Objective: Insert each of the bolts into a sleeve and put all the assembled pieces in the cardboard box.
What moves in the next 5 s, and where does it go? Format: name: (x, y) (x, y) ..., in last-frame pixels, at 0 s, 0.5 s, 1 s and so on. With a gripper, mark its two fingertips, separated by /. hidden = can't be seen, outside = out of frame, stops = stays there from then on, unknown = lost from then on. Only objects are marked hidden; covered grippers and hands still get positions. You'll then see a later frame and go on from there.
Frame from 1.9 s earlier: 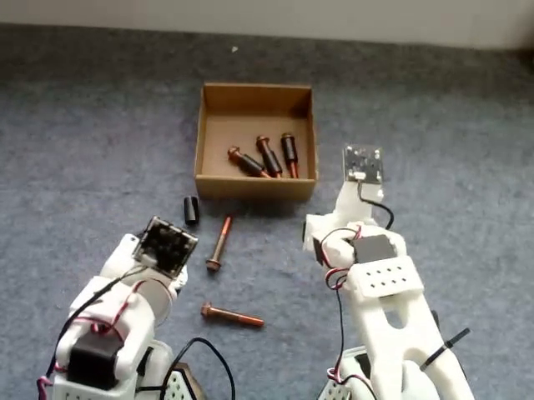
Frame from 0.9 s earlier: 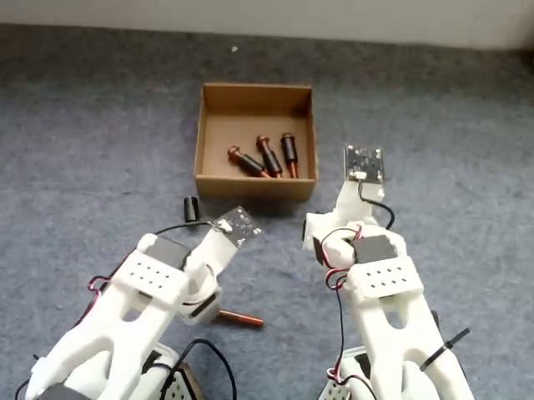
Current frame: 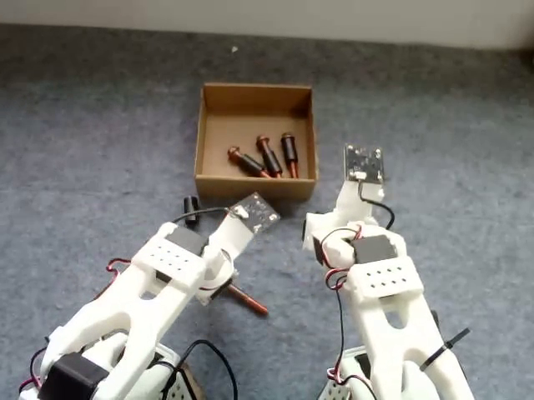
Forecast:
copper bolt: (241, 296) (241, 296) (241, 296) (239, 284) (237, 272) (237, 270) (237, 270) (235, 270) (231, 265) (231, 238) (223, 215)
left gripper: (200, 275)/(218, 288) (207, 270)/(221, 282) (212, 282)/(224, 295) (208, 270)/(225, 278) (204, 259)/(227, 260) (206, 258)/(230, 254) (210, 260)/(234, 250) (214, 263)/(233, 254) (221, 254)/(232, 250) (221, 227)/(233, 224) (213, 209)/(228, 206)

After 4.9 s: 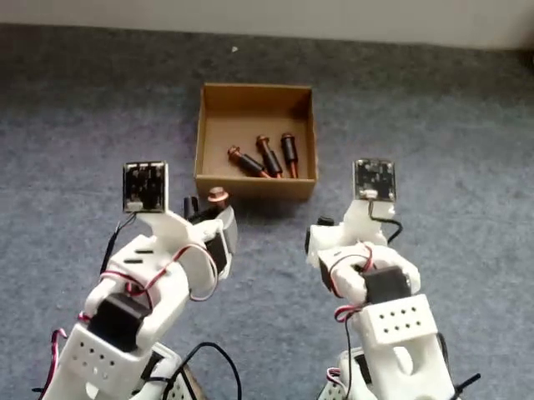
copper bolt: (224, 215) (223, 213) (224, 208) (228, 206) (231, 207) (237, 214) (243, 222) (252, 234) (261, 234) (267, 211) (271, 176)
black sleeve: (325, 229) (292, 244) (268, 249) (254, 243) (250, 242) (251, 243) (252, 244) (254, 243) (260, 231) (267, 207) (271, 171)
left gripper: (214, 210)/(229, 207) (211, 204)/(227, 201) (212, 199)/(228, 196) (214, 196)/(230, 193) (216, 196)/(233, 194) (223, 202)/(240, 200) (230, 208)/(247, 208) (233, 217)/(253, 222) (213, 225)/(235, 233) (176, 232)/(189, 237) (145, 238)/(152, 240)
right gripper: (315, 231)/(333, 232) (282, 247)/(300, 242) (258, 251)/(276, 242) (242, 245)/(261, 234) (239, 245)/(258, 233) (240, 246)/(258, 234) (241, 247)/(259, 235) (244, 246)/(261, 234) (250, 233)/(268, 222) (256, 210)/(275, 201) (260, 175)/(279, 169)

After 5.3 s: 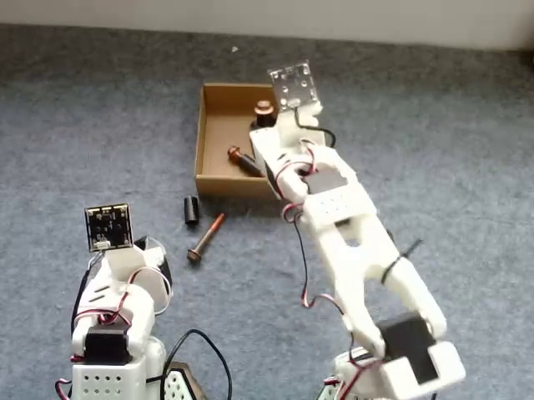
copper bolt: (267, 125) (264, 140) (256, 157) (249, 162) stops
black sleeve: (266, 120) (262, 135) (250, 151) (243, 159) stops
left gripper: (145, 238)/(152, 240) (145, 238)/(152, 240) (137, 237)/(143, 238) (87, 238)/(93, 238) (63, 242)/(69, 240) (63, 241)/(69, 239) (63, 240)/(69, 239) (67, 239)/(73, 237) (88, 233)/(95, 232) (109, 227)/(116, 226) (134, 229)/(145, 230)
right gripper: (256, 125)/(275, 120) (254, 139)/(270, 135) (251, 145)/(279, 136) (249, 167)/(275, 160) (190, 218)/(213, 208) (188, 214)/(208, 205) (185, 209)/(203, 202) (191, 208)/(207, 203) (232, 220)/(248, 216) (273, 232)/(288, 229) (301, 237)/(316, 236)

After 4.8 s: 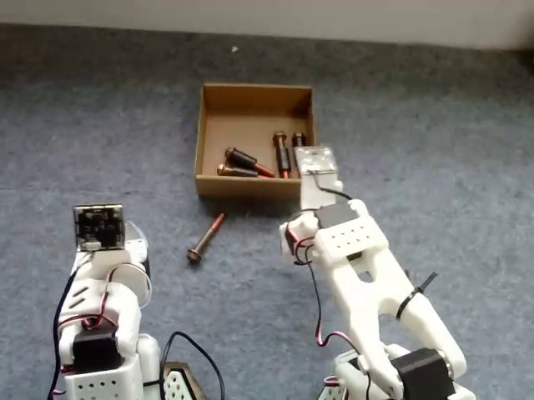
copper bolt: (205, 238) (205, 238) (205, 237) (199, 230) (189, 213) (189, 213) (189, 213) (189, 212) (189, 210) (185, 209) (174, 212)
left gripper: (122, 223)/(128, 223) (153, 237)/(170, 241) (178, 246)/(203, 255) (164, 229)/(190, 237) (130, 201)/(156, 199) (148, 213)/(167, 199) (160, 221)/(174, 201) (163, 223)/(177, 203) (167, 221)/(178, 202) (168, 215)/(176, 202) (158, 213)/(165, 202)
right gripper: (298, 239)/(313, 237) (306, 235)/(321, 235) (313, 232)/(328, 233) stops

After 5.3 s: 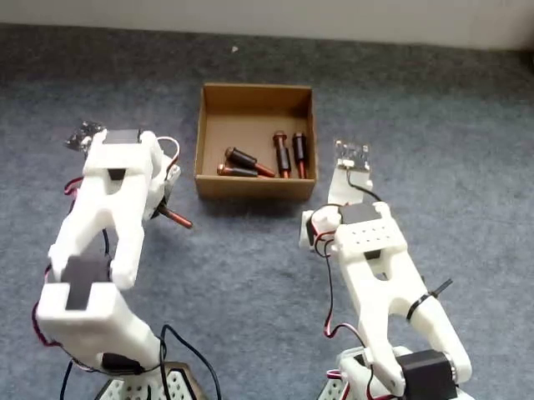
copper bolt: (167, 213) (167, 207) (171, 203) (194, 203) (225, 207) (235, 209) (233, 200) (235, 201) (244, 216) (251, 229) (265, 224)
black sleeve: hidden hidden (315, 228) (295, 234) (274, 238) (261, 234) (252, 230) (251, 229) (251, 230) (250, 229) (263, 223)
left gripper: (152, 211)/(159, 202) (153, 202)/(162, 193) (158, 197)/(169, 188) (180, 196)/(195, 188) (211, 198)/(229, 193) (219, 199)/(238, 195) (215, 189)/(234, 185) (217, 190)/(235, 185) (227, 201)/(247, 202) (230, 209)/(258, 216) (216, 210)/(228, 213)
right gripper: (314, 233)/(329, 235) (314, 236)/(330, 238) (309, 231)/(327, 233) (284, 235)/(304, 233) (263, 238)/(282, 231) (250, 238)/(269, 225) (241, 233)/(260, 218) (239, 232)/(258, 217) (241, 235)/(258, 218) (242, 235)/(259, 218) (252, 223)/(272, 211)

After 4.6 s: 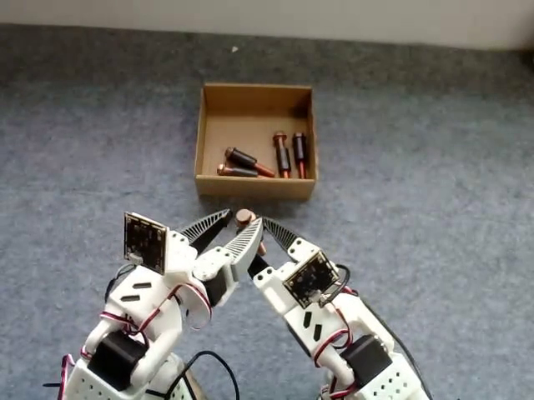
copper bolt: (252, 232) (268, 223) (285, 234) (283, 184) (281, 133) (279, 141) (268, 158) stops
black sleeve: (250, 228) (266, 222) (285, 232) (282, 180) (279, 128) (277, 136) (263, 152) stops
left gripper: (230, 210)/(260, 218) (212, 210)/(220, 212) (183, 233)/(189, 234) (176, 249)/(182, 250) (169, 265)/(175, 267) stops
right gripper: (242, 235)/(259, 218) (255, 220)/(275, 209) (273, 233)/(293, 226) (271, 183)/(291, 178) (270, 133)/(289, 130) (272, 139)/(290, 135) (272, 145)/(300, 138) (287, 161)/(314, 155) (306, 216)/(331, 211) (310, 244)/(316, 242) (305, 267)/(312, 265)

